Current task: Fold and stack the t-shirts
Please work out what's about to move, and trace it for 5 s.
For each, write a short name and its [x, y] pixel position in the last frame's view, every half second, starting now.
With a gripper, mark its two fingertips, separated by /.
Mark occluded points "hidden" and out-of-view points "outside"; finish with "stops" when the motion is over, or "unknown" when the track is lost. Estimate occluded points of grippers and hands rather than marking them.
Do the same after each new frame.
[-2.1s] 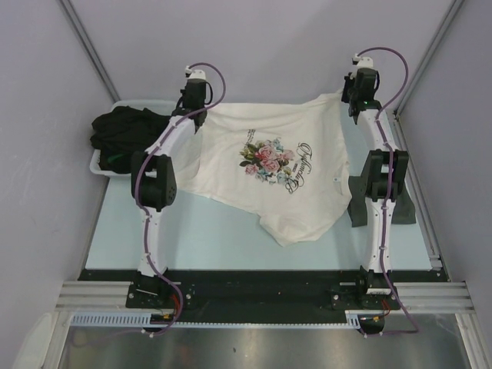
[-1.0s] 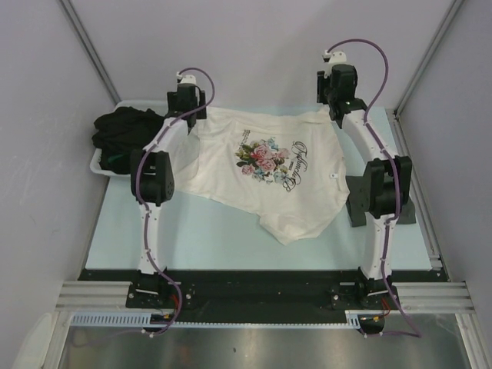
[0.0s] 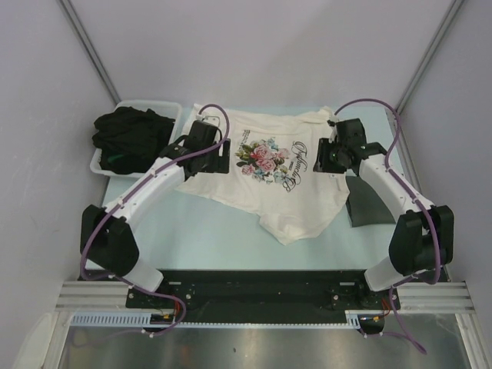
white floral-print t-shirt: [268, 164] [268, 164] [268, 164] [268, 164] [268, 164] [268, 164] [268, 165] [270, 175] [271, 182] stops
robot's left gripper: [203, 165]/[226, 167] [204, 170]/[227, 172] [205, 168]/[228, 170] [206, 168]/[230, 171] [206, 167]/[229, 170] [202, 165]/[226, 168] [200, 164]/[224, 168] [196, 174]/[219, 179] [188, 186]/[211, 191] [196, 193]/[215, 198] [207, 187]/[212, 189]
robot's right gripper: [315, 169]/[323, 170] [313, 203]/[322, 204] [311, 219]/[321, 221] [312, 226]/[322, 228] [313, 231]/[322, 232] [313, 233]/[317, 233] [316, 236]/[316, 236] [333, 246]/[333, 246] [342, 251]/[342, 251] stops

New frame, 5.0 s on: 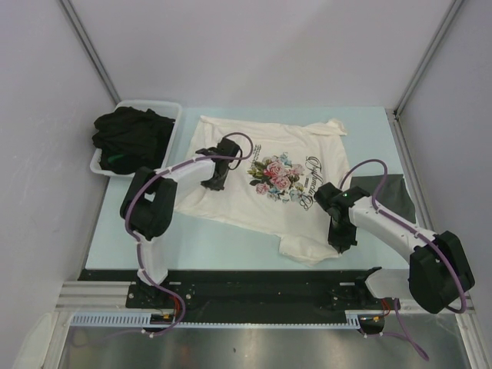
robot's left gripper: [208, 187]/[211, 188] [200, 183]/[200, 183] [171, 170]/[171, 170] [168, 173]/[173, 174] [168, 178]/[176, 180] [162, 185]/[178, 189] [169, 192]/[189, 195] [171, 199]/[190, 199] [171, 204]/[187, 202] [160, 203]/[176, 200] [161, 205]/[172, 202]

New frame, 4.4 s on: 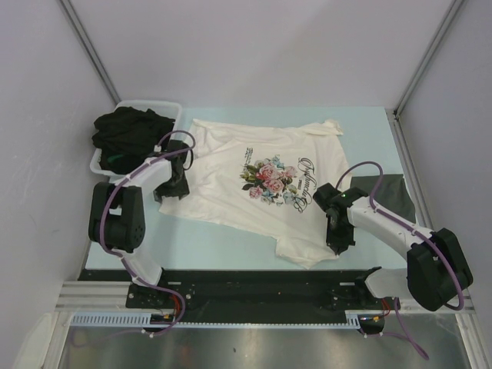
robot's left gripper: [161, 201]/[178, 198] [160, 205]/[172, 202] [163, 207]/[172, 204] [168, 205]/[168, 205] [167, 215]/[167, 215] [169, 228]/[169, 228] [169, 231]/[169, 231] [166, 229]/[174, 226] [167, 215]/[175, 212] [175, 202]/[184, 200] [176, 202]/[186, 200]
robot's right gripper: [338, 253]/[338, 253] [337, 253]/[337, 253] [338, 253]/[338, 253] [337, 253]/[337, 253] [341, 251]/[341, 251] [346, 247]/[346, 247] [348, 248]/[348, 248] [345, 249]/[349, 250] [339, 239]/[343, 240] [326, 242]/[331, 243] [317, 240]/[327, 243]

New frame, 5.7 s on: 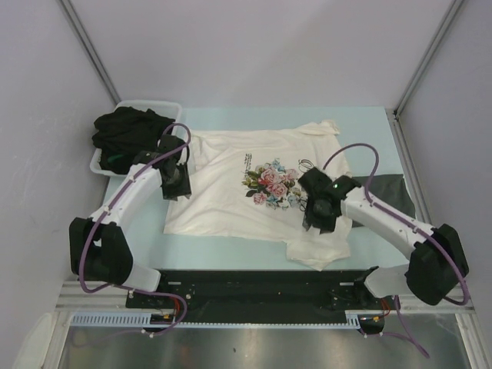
robot's left gripper: [178, 199]/[188, 197] [189, 156]/[200, 155] [198, 140]/[210, 139] [199, 134]/[213, 133] [197, 140]/[210, 138] [198, 140]/[211, 137] [198, 140]/[211, 138] [198, 142]/[211, 139] [198, 143]/[211, 141] [197, 145]/[210, 143] [195, 136]/[199, 134]
robot's right gripper: [308, 229]/[319, 232] [327, 160]/[339, 161] [334, 151]/[345, 151] [339, 144]/[350, 145] [334, 143]/[344, 144] [338, 142]/[348, 143] [339, 132]/[349, 134] [334, 133]/[344, 136] [331, 139]/[341, 142] [332, 145]/[336, 145] [333, 143]/[333, 143]

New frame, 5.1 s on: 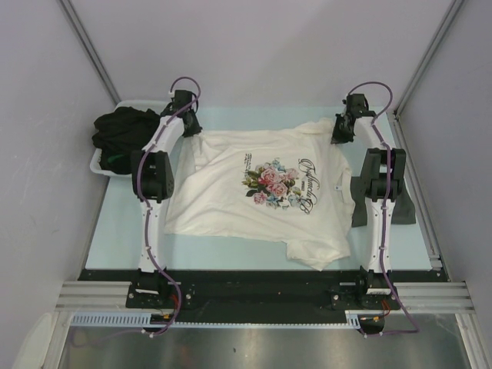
white floral-print t-shirt: [268, 189] [269, 187] [273, 181] stops
robot's left gripper: [194, 135]/[198, 134] [197, 138]/[203, 135] [201, 138]/[207, 135] [211, 147]/[218, 145] [210, 145]/[218, 143] [207, 152]/[216, 150] [203, 163]/[213, 162] stops
robot's right gripper: [333, 143]/[333, 143] [334, 139]/[334, 139] [334, 130]/[334, 130] [333, 125]/[333, 125] [332, 115]/[338, 116] [333, 149]/[339, 150] [300, 200]/[310, 201] [309, 226]/[320, 227] [308, 234]/[318, 236] [309, 241]/[316, 241] [311, 241]/[311, 241]

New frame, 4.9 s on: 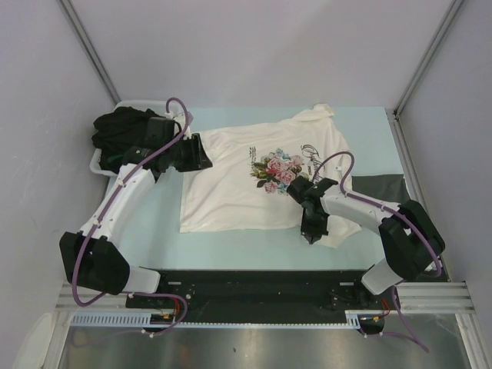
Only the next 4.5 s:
robot's right gripper: [311, 242]/[311, 242] [305, 228]/[305, 228] [306, 227]/[314, 228] [307, 233]/[315, 233] [312, 235]/[314, 235] [313, 237]/[313, 237] [307, 224]/[307, 224] [286, 212]/[286, 212] [271, 190]/[271, 190] [280, 193]/[283, 192]

